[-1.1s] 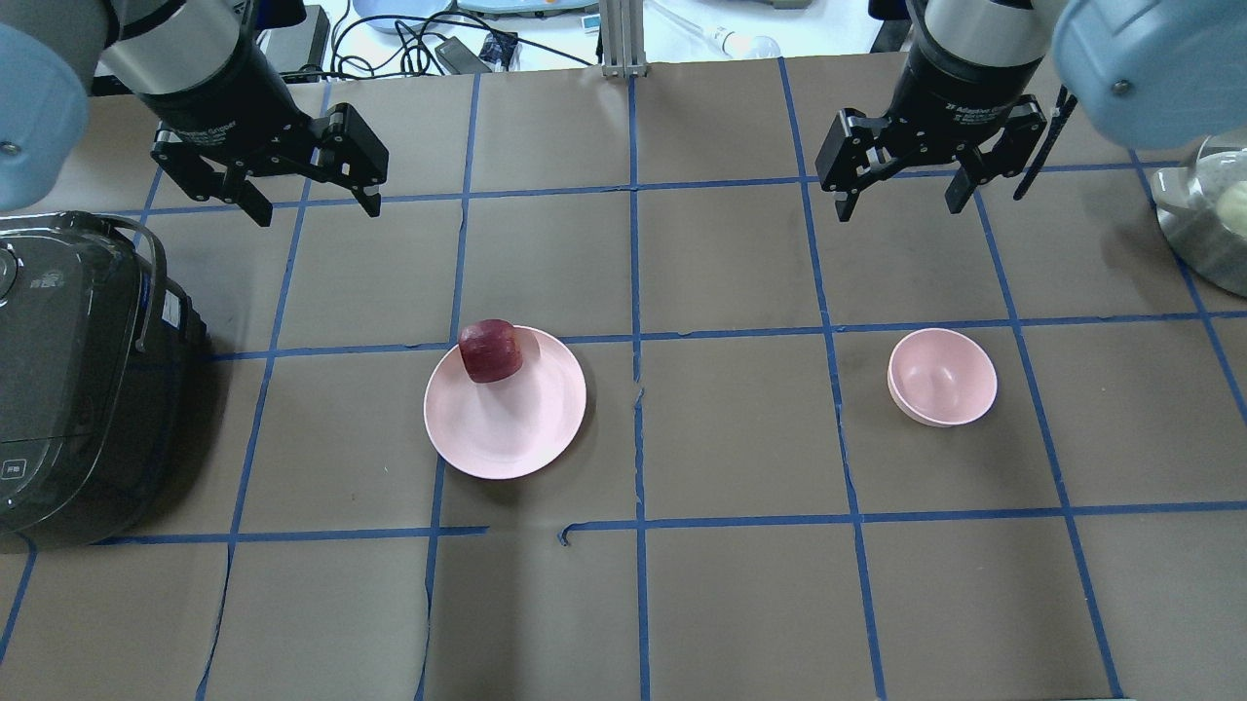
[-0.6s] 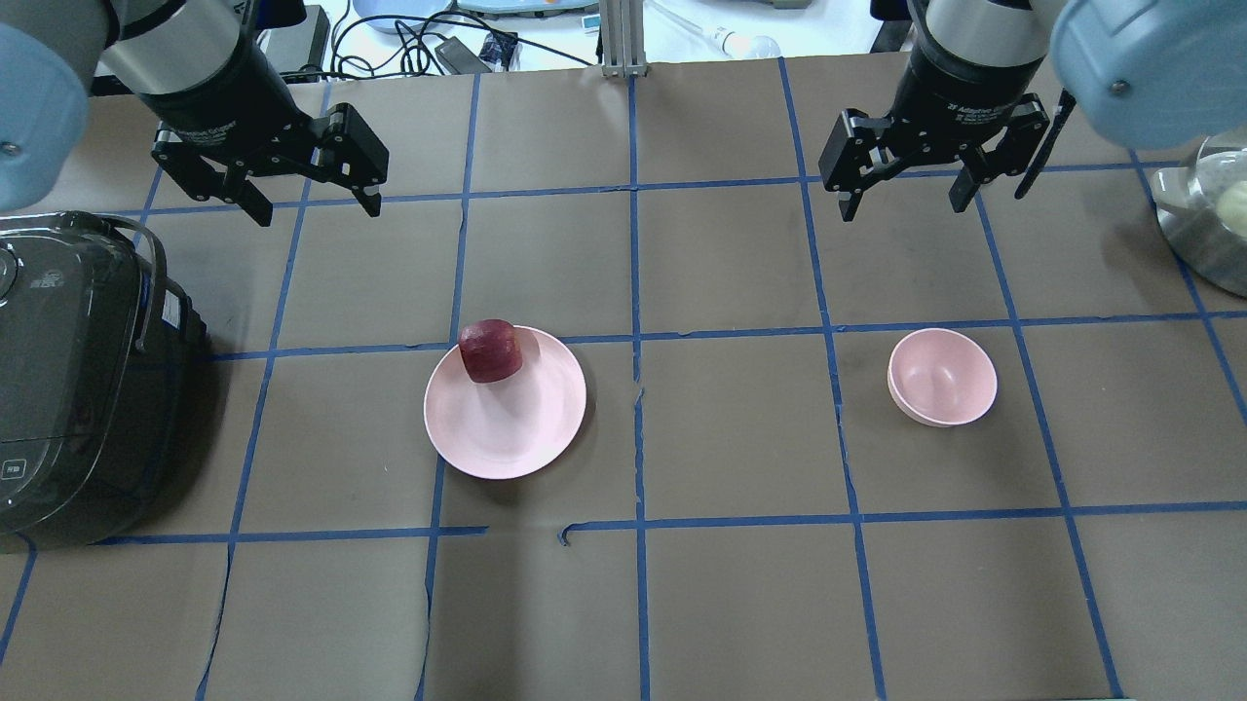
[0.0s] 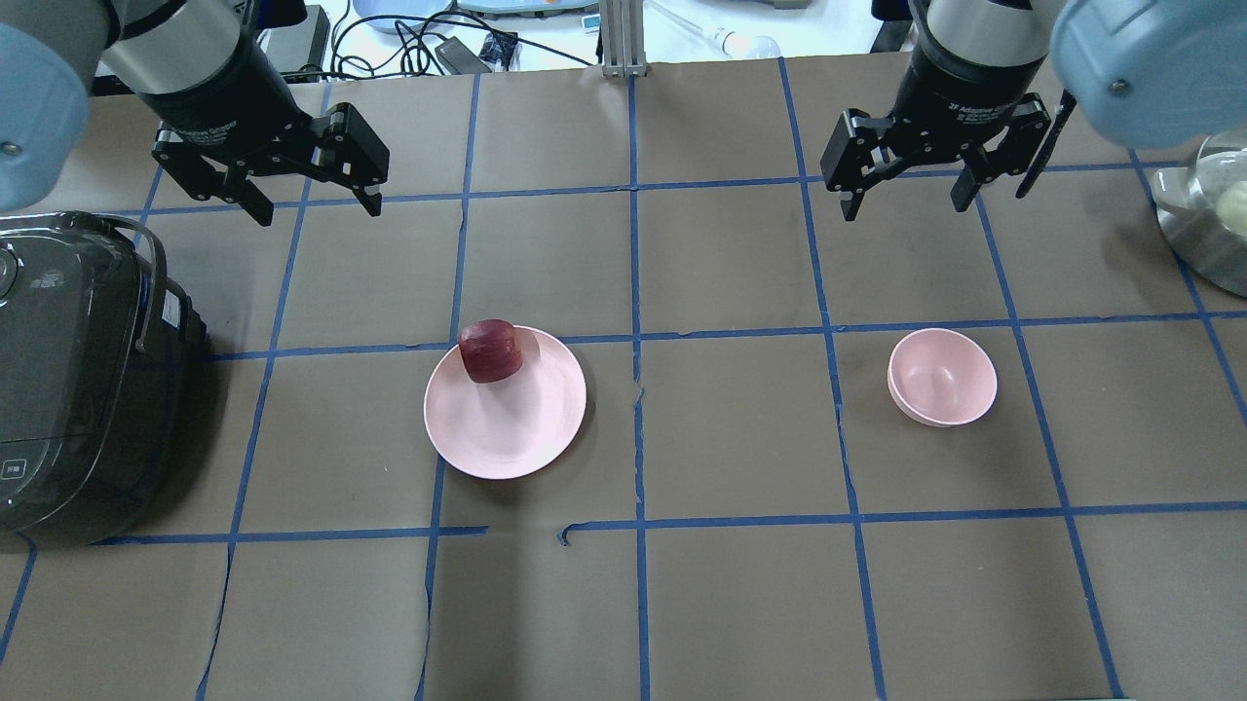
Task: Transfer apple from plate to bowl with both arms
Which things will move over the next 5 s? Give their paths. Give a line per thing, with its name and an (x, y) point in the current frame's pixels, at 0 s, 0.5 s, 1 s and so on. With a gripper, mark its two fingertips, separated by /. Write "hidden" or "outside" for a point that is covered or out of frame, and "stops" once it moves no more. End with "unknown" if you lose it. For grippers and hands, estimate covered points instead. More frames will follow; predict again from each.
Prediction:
small pink bowl: (941, 378) (941, 378) (941, 378) (941, 378) (941, 378) (941, 378) (941, 378) (941, 378) (919, 373) (844, 356) (769, 340)
robot's left gripper: (275, 218)/(374, 208) (274, 218)/(374, 208) (274, 217)/(374, 208) (271, 216)/(372, 208) (277, 219)/(377, 210) (287, 218)/(385, 208) (358, 246)/(445, 238) (413, 300)/(489, 282) (451, 331)/(516, 301) (474, 360)/(538, 332) (465, 359)/(521, 342)
robot's right gripper: (851, 212)/(952, 204) (850, 211)/(951, 203) (853, 211)/(954, 204) (854, 216)/(955, 209) (904, 213)/(997, 202) (979, 269)/(1056, 255) (955, 336)/(1024, 324) (943, 356)/(1005, 346) (963, 357)/(977, 355) (940, 325)/(943, 325) (816, 326)/(819, 326)

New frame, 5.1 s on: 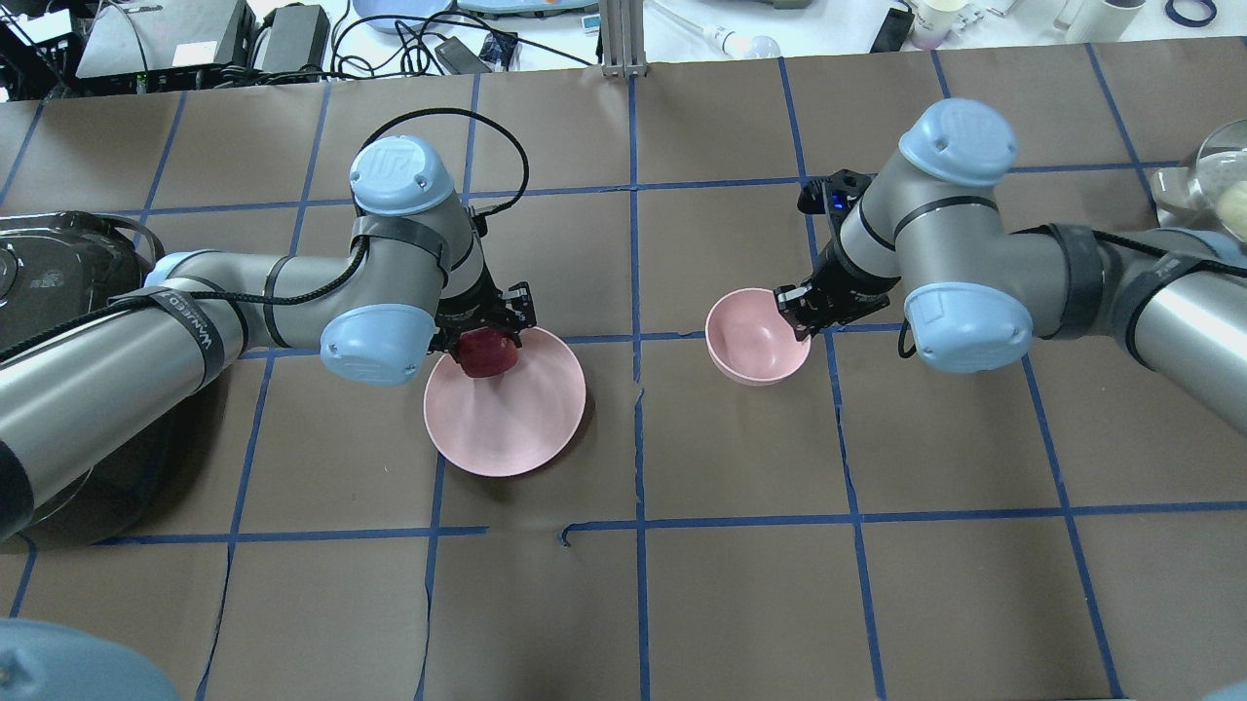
red apple: (487, 349) (480, 323) (488, 294) (573, 288) (670, 302) (732, 333) (749, 342) (750, 358) stops
small pink bowl: (756, 337) (744, 359) stops
robot's left gripper: (464, 357)/(516, 342) (453, 330)/(508, 319) (462, 297)/(519, 287) (546, 294)/(604, 282) (645, 307)/(704, 290) (707, 339)/(764, 321) (725, 347)/(781, 330) (721, 337)/(793, 317) (654, 287)/(730, 272) (492, 252)/(571, 239) (320, 197)/(419, 185)
robot's right gripper: (804, 331)/(807, 331) (787, 351)/(792, 351) (776, 347)/(811, 345) (787, 294)/(861, 296) (850, 241)/(939, 239) (883, 223)/(982, 221) (885, 224)/(985, 223) (885, 221)/(985, 220) (888, 215)/(990, 214) (890, 212)/(994, 212) (895, 214)/(1001, 213)

